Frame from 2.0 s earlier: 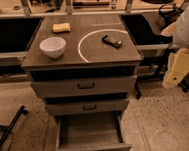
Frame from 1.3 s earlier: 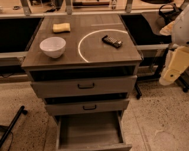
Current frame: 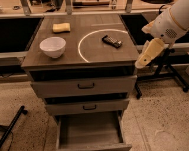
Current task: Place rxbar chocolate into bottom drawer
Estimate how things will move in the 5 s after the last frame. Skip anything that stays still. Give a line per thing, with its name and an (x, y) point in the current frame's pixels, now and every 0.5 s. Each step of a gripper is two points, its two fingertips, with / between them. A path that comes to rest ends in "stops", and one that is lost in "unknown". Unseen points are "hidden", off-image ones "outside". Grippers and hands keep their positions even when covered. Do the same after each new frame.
robot gripper with yellow fingers: (138, 66)/(143, 30) (129, 60)/(138, 28) (122, 56)/(134, 28) (118, 52)/(131, 27) (117, 50)/(129, 27) (115, 47)/(127, 26) (113, 46)/(127, 27) (110, 46)/(124, 29) (107, 46)/(122, 30) (106, 46)/(120, 32) (105, 47)/(119, 32)

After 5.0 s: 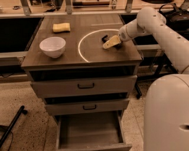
dark chocolate rxbar: (112, 42) (112, 42) (111, 39) (109, 34) (108, 37) (106, 42) (105, 48) (106, 65) (107, 80) (107, 84) (108, 96)
robot gripper with yellow fingers: (105, 47)/(119, 32) (105, 45)/(111, 38) (105, 41)/(107, 36) (104, 36)/(106, 31) (102, 38)/(104, 32) (101, 44)/(103, 37) (99, 50)/(102, 42) (100, 67)/(104, 58) (101, 81)/(106, 72) (101, 85)/(106, 76) (102, 98)/(106, 88)

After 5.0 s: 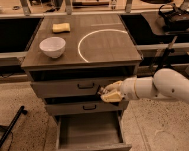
dark chocolate rxbar: (108, 96) (109, 110) (110, 116) (111, 118) (111, 122) (111, 126) (112, 127) (111, 129) (110, 130) (107, 131) (105, 130)
robot gripper with yellow fingers: (102, 98)/(106, 88) (104, 113)/(108, 103) (105, 118)/(109, 109) (106, 120)/(109, 111) (107, 124)/(109, 115) (107, 128)/(109, 120) (107, 129)/(110, 121) (107, 130)/(109, 123) (106, 132)/(108, 125) (103, 132)/(105, 125) (101, 132)/(104, 125)

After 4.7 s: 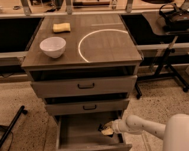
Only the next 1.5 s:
dark chocolate rxbar: (106, 131) (104, 130) (103, 128) (102, 130)
robot gripper with yellow fingers: (102, 132)/(105, 126) (100, 132)/(103, 125) (100, 129)/(103, 123) (101, 135)/(109, 120)

